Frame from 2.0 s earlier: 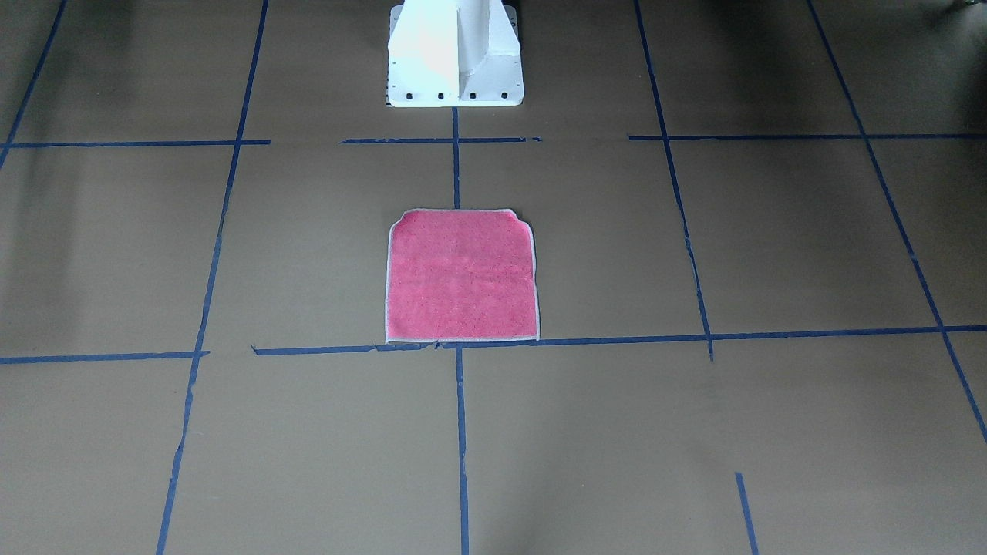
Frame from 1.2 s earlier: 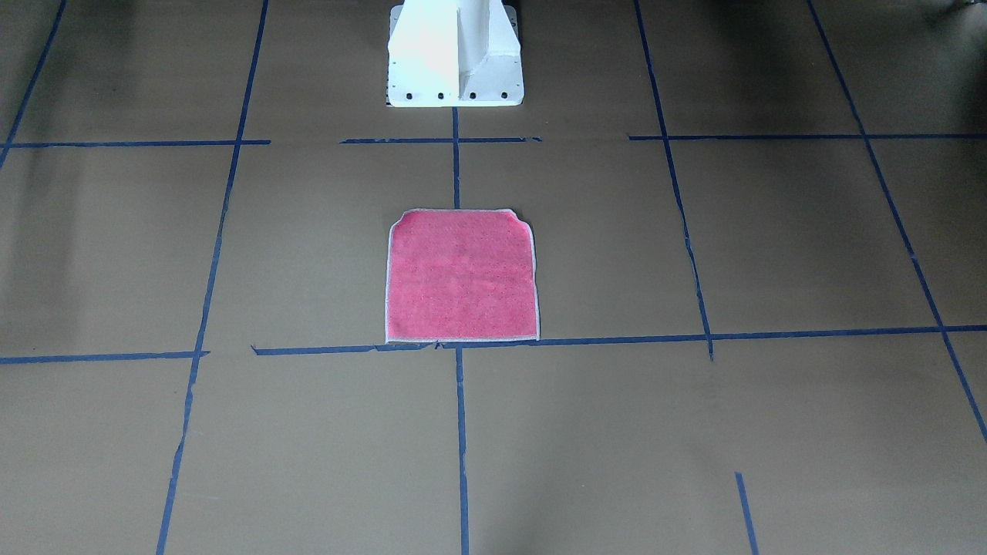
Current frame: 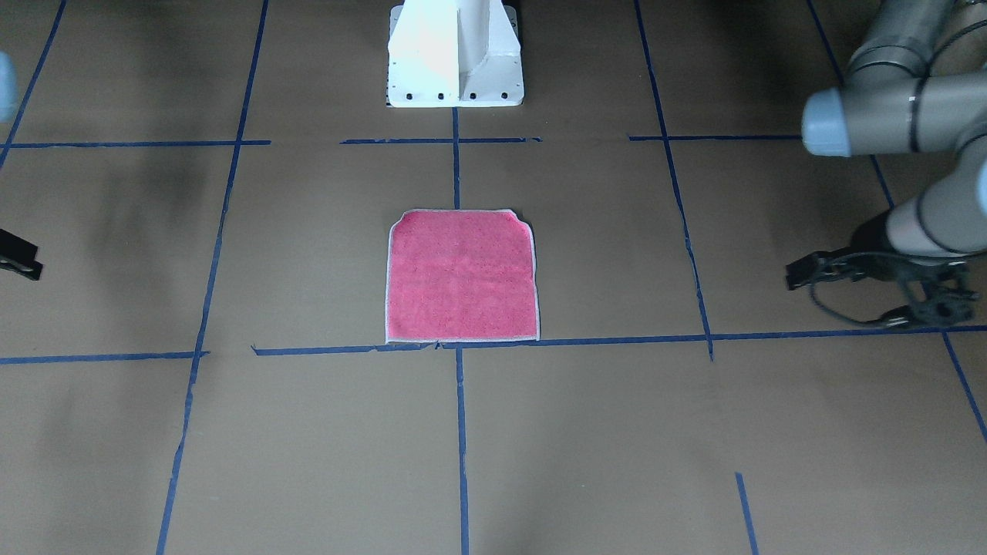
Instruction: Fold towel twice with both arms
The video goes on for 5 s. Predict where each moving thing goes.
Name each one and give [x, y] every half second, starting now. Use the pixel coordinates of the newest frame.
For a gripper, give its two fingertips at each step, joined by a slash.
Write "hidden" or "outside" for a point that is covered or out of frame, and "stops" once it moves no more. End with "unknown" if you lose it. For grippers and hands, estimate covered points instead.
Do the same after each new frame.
robot's left gripper: [850, 275]/[792, 283] [720, 266]/[666, 281] [637, 246]/[589, 269] [564, 217]/[521, 244] [543, 205]/[503, 234] [536, 197]/[498, 226] [533, 195]/[494, 223] [535, 203]/[497, 229] [533, 206]/[498, 230] [522, 213]/[503, 226] [518, 216]/[508, 223]
robot's right gripper: [36, 271]/outside [192, 248]/[128, 238] [315, 201]/[261, 184] [367, 189]/[316, 169] [384, 202]/[335, 182] [405, 230]/[359, 207] [407, 239]/[362, 215] stops

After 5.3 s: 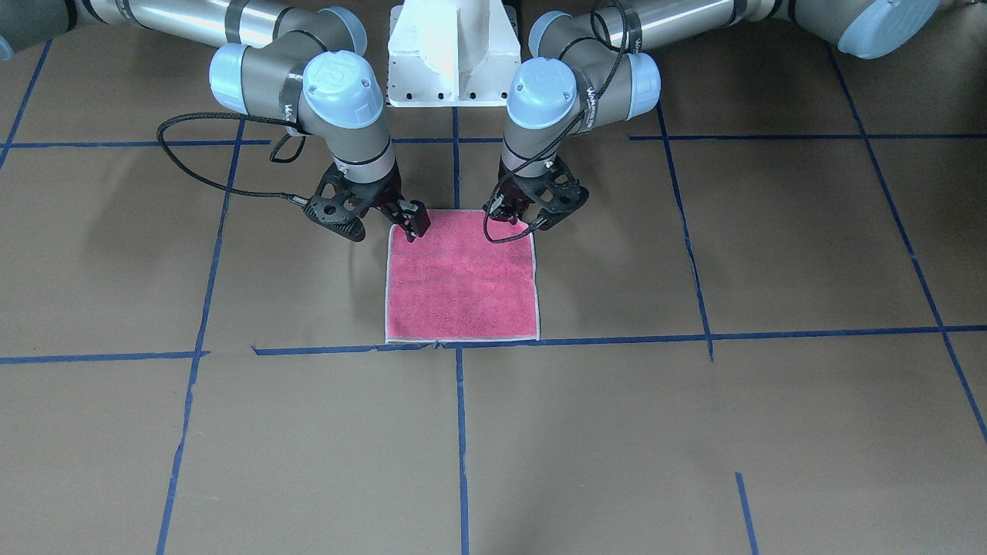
pink and gray towel: [461, 276] [461, 277] [461, 277] [461, 277] [461, 277] [461, 277] [461, 277] [463, 271] [466, 259] [466, 248] [463, 237]
robot's left gripper: [515, 219]/[511, 221] [514, 220]/[513, 221] [515, 223]/[515, 223] [515, 223]/[515, 223] [515, 223]/[515, 223] [515, 223]/[514, 223] [515, 223]/[514, 223] [518, 221]/[518, 222] [528, 197]/[528, 197] [522, 183]/[522, 183] [519, 177]/[518, 177]
robot's right gripper: [412, 238]/[367, 216] [417, 241]/[373, 217] [429, 240]/[389, 216] [429, 235]/[389, 210] [427, 232]/[391, 210] [421, 227]/[402, 216] [413, 219]/[413, 219] [412, 208]/[412, 208] [409, 196]/[409, 196] [413, 180]/[412, 180] [409, 168]/[409, 168]

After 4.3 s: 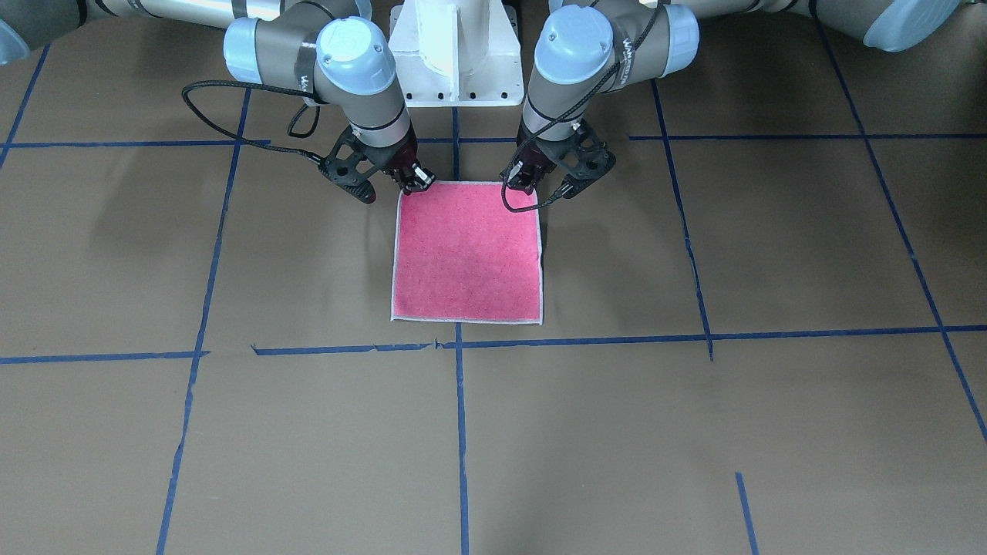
pink and gray towel: [467, 253] [464, 242] [461, 232] [461, 231] [461, 237] [461, 247] [461, 254] [461, 259] stops
robot's left gripper: [527, 189]/[526, 189] [520, 179]/[519, 179] [519, 175]/[519, 176] [517, 174]/[517, 174] [517, 180]/[516, 181] [518, 198]/[518, 199] [517, 210]/[516, 210] [512, 229]/[512, 229] [515, 243]/[515, 243] [517, 253]/[517, 253] [519, 261]/[519, 261]
robot's right gripper: [411, 190]/[411, 189] [410, 171]/[410, 170] [408, 169]/[408, 169] [403, 176]/[402, 176] [394, 195]/[394, 194] [397, 206]/[397, 206] [403, 222]/[403, 222] [404, 240]/[403, 239] [398, 248]/[397, 248] [397, 254]/[397, 254] [398, 266]/[398, 266]

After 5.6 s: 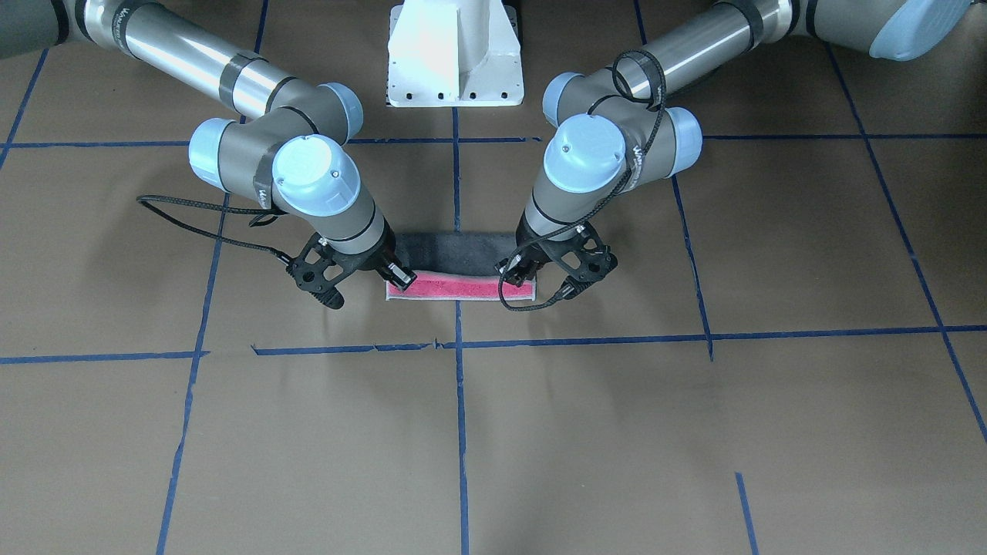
robot's left gripper: [532, 279]/[516, 289] [574, 298]/[529, 320] [607, 305]/[555, 317] [618, 285]/[563, 288] [603, 271]/[550, 273] [580, 251]/[530, 256] [567, 240]/[519, 246] [557, 241]/[511, 246] [554, 240]/[508, 243] [539, 242]/[515, 244] [530, 243]/[519, 244]
robot's right gripper: [401, 289]/[382, 274] [376, 326]/[332, 296] [309, 354]/[264, 322] [210, 358]/[160, 333] [85, 352]/[29, 337] outside outside outside stops

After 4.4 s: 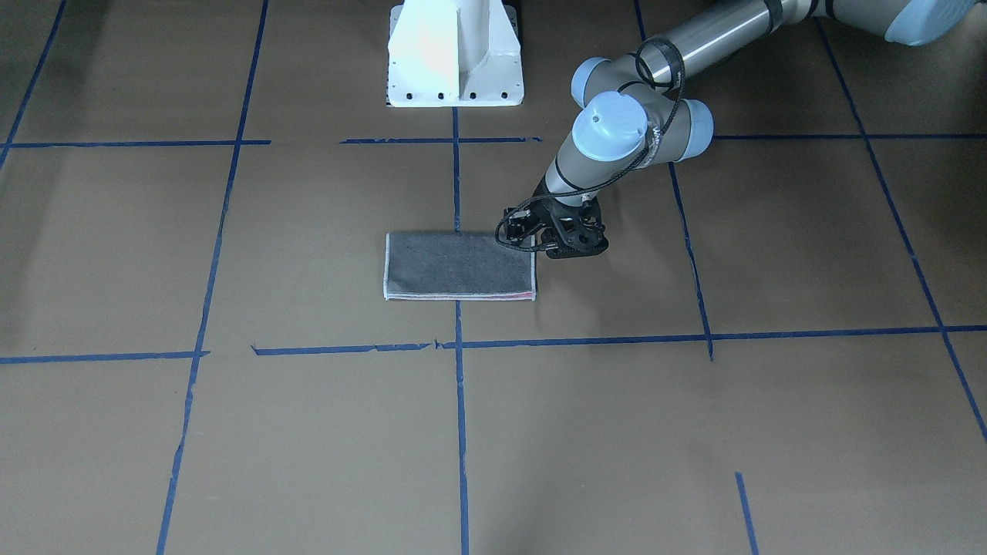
pink and gray towel: [460, 265] [460, 265] [459, 266] [453, 267] [442, 267] [434, 267] [427, 267] stops
robot's left gripper: [542, 242]/[513, 244] [531, 243]/[518, 244] [523, 241]/[523, 241] [498, 233]/[498, 233] [462, 235]/[461, 235] [420, 243]/[420, 243] [395, 239]/[394, 239] [392, 237]/[388, 235] [405, 239]/[367, 224] [474, 230]/[415, 211] [660, 219]/[593, 205]

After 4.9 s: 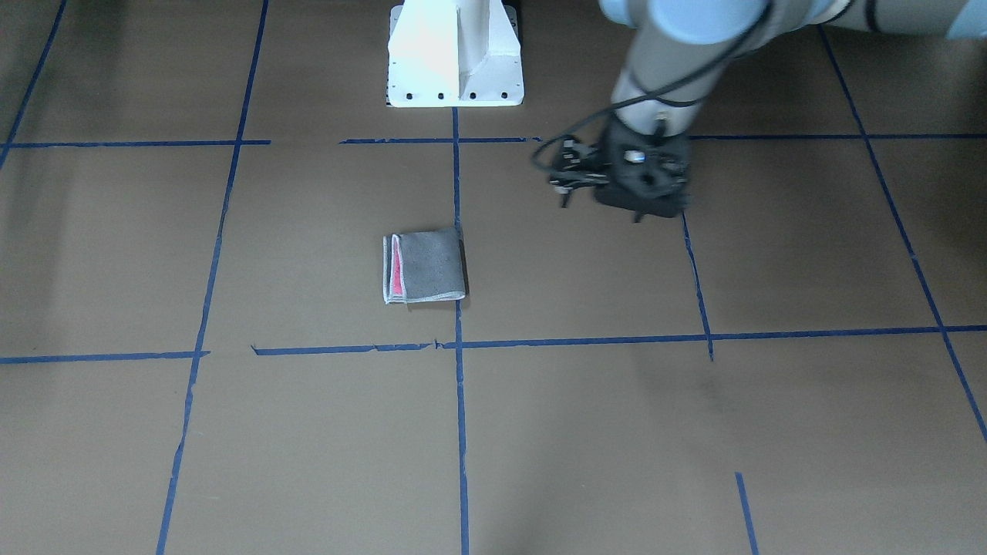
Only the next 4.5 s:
robot's left gripper: [632, 219]/[566, 205] [878, 226]/[805, 215] outside/[971, 242] outside outside outside outside stops

